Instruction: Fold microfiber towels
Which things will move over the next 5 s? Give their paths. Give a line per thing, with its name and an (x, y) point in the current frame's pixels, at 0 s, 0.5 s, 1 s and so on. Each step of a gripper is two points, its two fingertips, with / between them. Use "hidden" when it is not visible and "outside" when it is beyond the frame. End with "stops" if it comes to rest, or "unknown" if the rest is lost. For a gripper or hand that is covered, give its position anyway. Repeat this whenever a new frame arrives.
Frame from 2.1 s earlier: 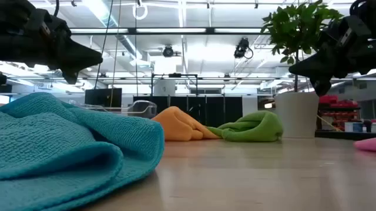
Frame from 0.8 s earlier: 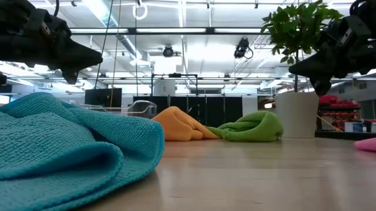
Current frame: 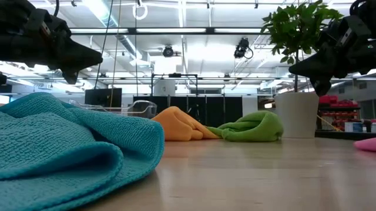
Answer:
green microfiber towel: (250, 127) (250, 127) (250, 127) (250, 127) (250, 127) (250, 127) (250, 127) (250, 127) (250, 127) (251, 120) (253, 102)
robot's left gripper: (103, 62)/(102, 58) (103, 64)/(102, 56) (103, 63)/(103, 57) (104, 59)/(104, 59) (126, 63)/(126, 62) (158, 61)/(157, 60) (208, 55)/(208, 54) (228, 118)/(236, 113) (223, 126)/(233, 122) (225, 140)/(230, 139) (244, 42)/(245, 41)
robot's right gripper: (289, 72)/(289, 73) (289, 72)/(289, 73) (286, 62)/(286, 62) (274, 59)/(274, 60) (237, 42)/(237, 43) (255, 39)/(255, 40) (336, 40)/(335, 41) (352, 28)/(351, 29) (317, 41)/(317, 41) (318, 41)/(318, 41) (307, 11)/(307, 12)

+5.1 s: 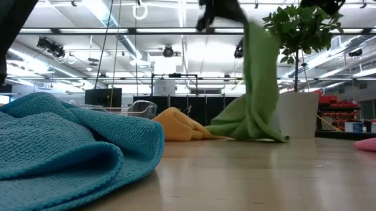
green microfiber towel: (254, 98) (230, 82) (203, 111) (178, 134) (176, 135) (176, 134) (211, 100) (232, 81) (237, 79) (239, 92) (260, 101)
blue microfiber towel: (69, 152) (69, 152) (69, 154) (67, 157) (62, 158) (61, 158) (63, 155) stops
robot's left gripper: (245, 16)/(246, 16) outside (129, 48)/(129, 47) (53, 130)/(52, 130) (53, 123)/(53, 122) (59, 124)/(58, 123) (139, 38)/(139, 35) (198, 21)/(198, 20) (178, 12)/(178, 12) (122, 80)/(122, 79) (133, 29)/(133, 26)
robot's right gripper: (302, 5)/(302, 6) (290, 10)/(290, 11) (284, 49)/(284, 49) (225, 91)/(229, 97) (194, 122)/(205, 134) (192, 124)/(193, 125) (244, 45)/(244, 46) (261, 18)/(261, 18) (259, 6)/(259, 6) (321, 37)/(321, 37) outside

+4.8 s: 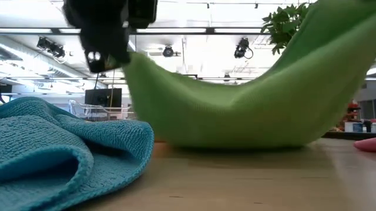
green microfiber towel: (253, 98) (271, 104) (275, 127) (269, 133) (269, 141) (268, 142) (268, 143) (265, 143) (261, 143) stops
robot's left gripper: (129, 58)/(129, 57) (165, 45)/(165, 44) (185, 107)/(185, 107) (184, 109)/(186, 106) (174, 112)/(176, 105) (185, 145)/(188, 144) (173, 144)/(173, 143) (200, 82)/(202, 75) (185, 101)/(186, 101) (187, 122)/(188, 122) (208, 108)/(211, 107)
robot's right gripper: outside outside (337, 94)/(337, 94) (327, 117)/(327, 117) (330, 127)/(330, 127) (339, 133)/(339, 133) (333, 127)/(338, 128) (305, 72)/(325, 92) (356, 141)/(357, 142) outside (365, 130)/(365, 131)

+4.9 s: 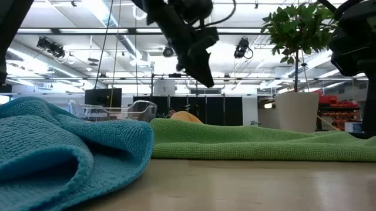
green microfiber towel: (261, 143) (261, 143) (261, 143) (261, 143) (261, 143) (258, 142) (237, 140) (224, 140) (229, 140) (248, 140) (249, 140)
orange microfiber towel: (180, 127) (147, 127) (34, 115) (27, 115) (23, 115) stops
robot's left gripper: (212, 91)/(215, 90) (161, 132)/(161, 132) (53, 130)/(52, 130) (54, 100)/(55, 100) (161, 69)/(162, 67) (180, 141)/(180, 141) (149, 134)/(150, 134) (163, 89)/(164, 88) (151, 143)/(151, 143) (194, 113)/(194, 112) (187, 114)/(188, 112)
robot's right gripper: (369, 132)/(370, 132) (364, 128)/(365, 129) (351, 126)/(351, 126) (335, 126)/(335, 127) (345, 139)/(345, 139) (314, 144)/(314, 145) (265, 136)/(265, 136) (258, 105)/(258, 105) (277, 146)/(278, 146) (255, 125)/(256, 125) (270, 113)/(270, 113)

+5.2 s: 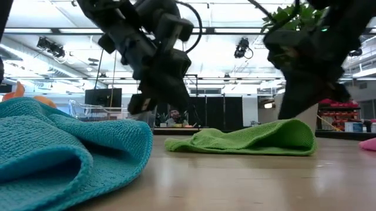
green microfiber towel: (249, 140) (249, 140) (249, 140) (252, 140) (255, 140) (255, 139) (251, 140) (247, 143) (242, 145) stops
robot's left gripper: (185, 109)/(188, 104) (179, 121)/(193, 104) (182, 143)/(196, 129) (185, 153)/(197, 143) (205, 138)/(207, 136) (204, 109)/(204, 109) (184, 112)/(185, 112) (174, 122)/(175, 122) (161, 135)/(162, 135) (142, 151)/(146, 149) (177, 100)/(183, 91)
robot's right gripper: (284, 120)/(285, 121) (286, 118)/(286, 119) (286, 120)/(287, 120) (289, 121)/(289, 121) (289, 121)/(289, 121) (291, 122)/(291, 122) (299, 120)/(299, 120) (313, 130)/(314, 131) (317, 138)/(317, 138) (322, 160)/(322, 160) (329, 157)/(329, 157)

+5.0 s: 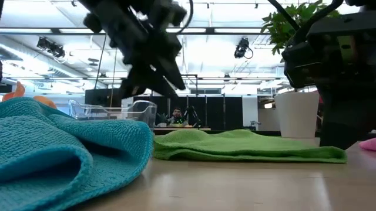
green microfiber towel: (243, 147) (246, 147) (239, 146) (229, 145) (228, 145) (225, 145) (223, 145) (223, 145) (220, 145) (217, 144) (214, 144)
robot's left gripper: (177, 102)/(183, 94) (188, 125)/(190, 124) (178, 137)/(178, 136) (183, 126)/(184, 125) (174, 143)/(174, 142) (184, 119)/(185, 118) (170, 147)/(170, 147) (179, 120)/(180, 119) (162, 144)/(163, 143) (166, 128)/(168, 127) (159, 134)/(160, 133)
robot's right gripper: (329, 155)/(329, 156) (319, 149)/(320, 149) (322, 150)/(322, 150) (287, 115)/(287, 115) (279, 150)/(279, 150) (278, 151)/(279, 152) (274, 150)/(274, 150) (254, 140)/(255, 140) (239, 142)/(239, 142) (228, 125)/(229, 125) (238, 136)/(238, 136)

